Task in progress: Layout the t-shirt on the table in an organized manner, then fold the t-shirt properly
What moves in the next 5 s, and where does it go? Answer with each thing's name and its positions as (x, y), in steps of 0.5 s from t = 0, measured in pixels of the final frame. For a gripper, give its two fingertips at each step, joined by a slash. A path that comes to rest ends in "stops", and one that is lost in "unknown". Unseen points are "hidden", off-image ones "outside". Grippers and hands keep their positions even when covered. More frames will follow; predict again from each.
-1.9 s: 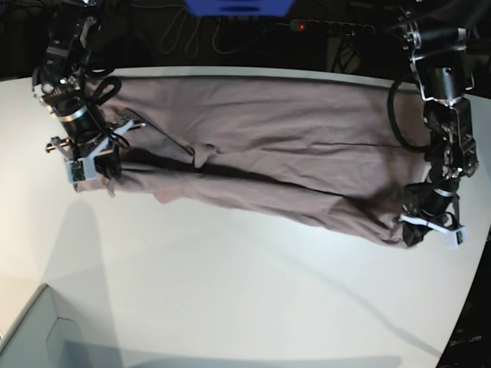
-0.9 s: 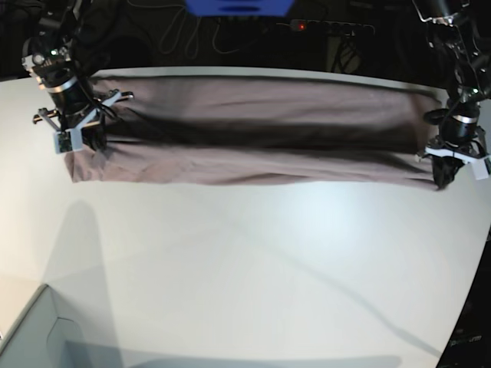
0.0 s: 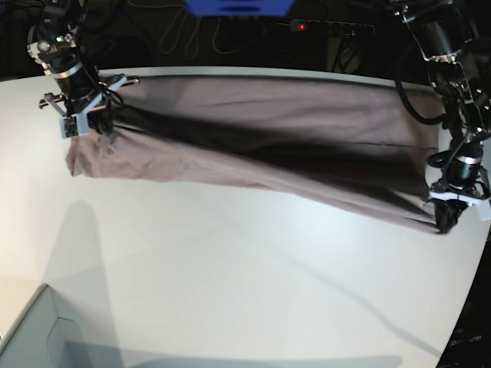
mauve t-shirt: (267, 140) (262, 136) (256, 132) (251, 129) (249, 128) stops
robot's left gripper: (446, 225)/(446, 226) (443, 206)/(442, 206) (433, 165)/(432, 165) (436, 154)/(427, 159) (442, 149)/(426, 157) (443, 147)/(427, 156) (457, 142)/(433, 158) (455, 141)/(431, 157) (446, 137)/(423, 154) (424, 144)/(412, 153) (418, 151)/(416, 152)
robot's right gripper: (108, 130)/(106, 130) (113, 120)/(111, 121) (113, 122)/(111, 122) (113, 125)/(111, 125) (110, 123)/(107, 124) (122, 109)/(120, 109) (97, 110)/(78, 109) (118, 131)/(96, 132) (142, 114)/(122, 115) (141, 115)/(122, 117) (142, 119)/(122, 121)

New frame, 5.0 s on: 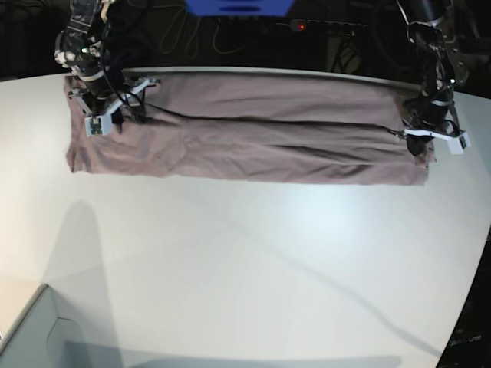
mauve t-shirt: (247, 129) (250, 140) (227, 139) (218, 138) (216, 138) (215, 138) (213, 138) (211, 137) (205, 137) stops
robot's left gripper: (418, 151)/(416, 152) (409, 176)/(407, 177) (302, 175)/(299, 175) (255, 162)/(252, 161) (242, 166)/(237, 165) (250, 173)/(221, 166) (307, 177)/(282, 180) (263, 157)/(238, 154) (349, 189)/(323, 190) (388, 166)/(365, 172) (388, 165)/(365, 171)
robot's right gripper: (142, 119)/(122, 121) (161, 121)/(142, 124) (162, 121)/(142, 124) (161, 121)/(142, 124) (161, 121)/(141, 124) (161, 121)/(141, 124) (157, 133)/(131, 137) (126, 130)/(99, 131) (110, 127)/(85, 124) (93, 131)/(69, 126) (101, 131)/(78, 126)

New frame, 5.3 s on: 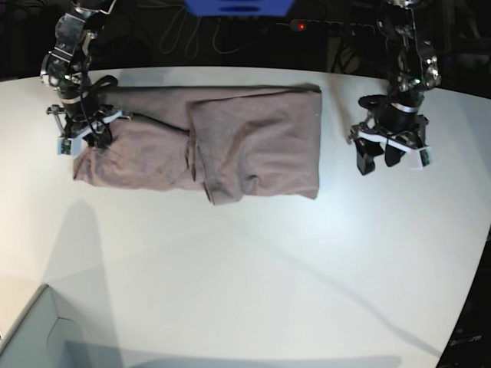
mauve t-shirt: (203, 141) (209, 140) (237, 144) (262, 146) (265, 144) (267, 143) (269, 142) (269, 142) (269, 143) (272, 144) (273, 144)
robot's left gripper: (388, 164)/(365, 170) (382, 150)/(360, 157) (363, 150)/(340, 155) (356, 150)/(333, 153) (357, 148)/(334, 152) (399, 136)/(377, 142) (447, 133)/(426, 144) (446, 138)/(426, 148) stops
robot's right gripper: (108, 137)/(102, 136) (108, 147)/(104, 147) (181, 168)/(177, 170) (278, 164)/(274, 167) (313, 150)/(299, 166) (247, 185)/(218, 203) (252, 146)/(250, 147) (239, 158)/(238, 159) (236, 151)/(235, 152) (300, 101)/(300, 102) (260, 159)/(259, 160)

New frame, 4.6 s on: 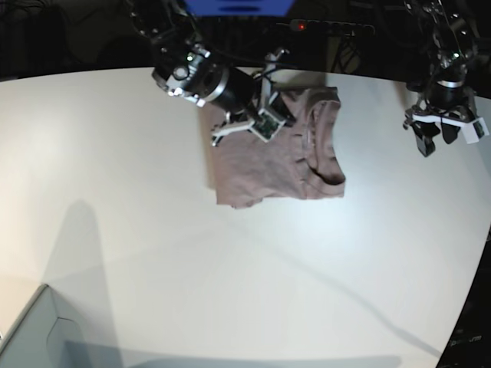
mauve t-shirt: (273, 144) (273, 144) (273, 144) (272, 145) (271, 146) (245, 166) (188, 156) (185, 152) (182, 148) stops
robot's left gripper: (446, 141)/(426, 152) (446, 140)/(426, 150) (389, 140)/(365, 151) (339, 142)/(313, 147) (317, 147)/(304, 149) (284, 189)/(280, 187) (201, 198)/(198, 193) (173, 182)/(172, 177) (179, 181)/(178, 176) (185, 187)/(184, 182) (186, 188)/(184, 181)
robot's right gripper: (291, 118)/(290, 120) (244, 168)/(243, 168) (211, 200)/(210, 200) (174, 191)/(173, 192) (144, 193)/(143, 193) (106, 188)/(104, 189) (72, 176)/(71, 176) (63, 155)/(61, 155) (66, 155)/(64, 155) stops

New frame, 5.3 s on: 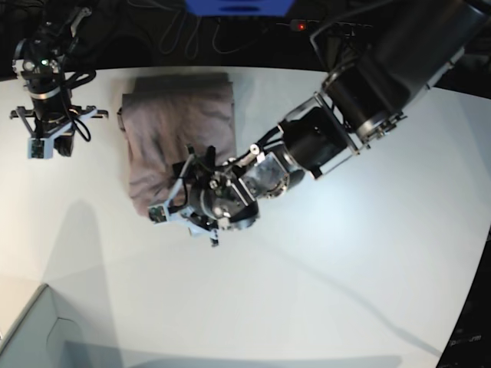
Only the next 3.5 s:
robot's left gripper: (191, 209)/(184, 182) (206, 257)/(195, 229) (416, 182)/(391, 179) (442, 81)/(422, 89) (430, 38)/(417, 41) (400, 40)/(400, 40) (354, 19)/(354, 19) unknown
robot's right gripper: (69, 153)/(68, 153) (74, 142)/(73, 142) (125, 146)/(123, 146) (123, 118)/(122, 118) (68, 106)/(67, 106) (82, 47)/(81, 47) (112, 2)/(111, 2) unknown

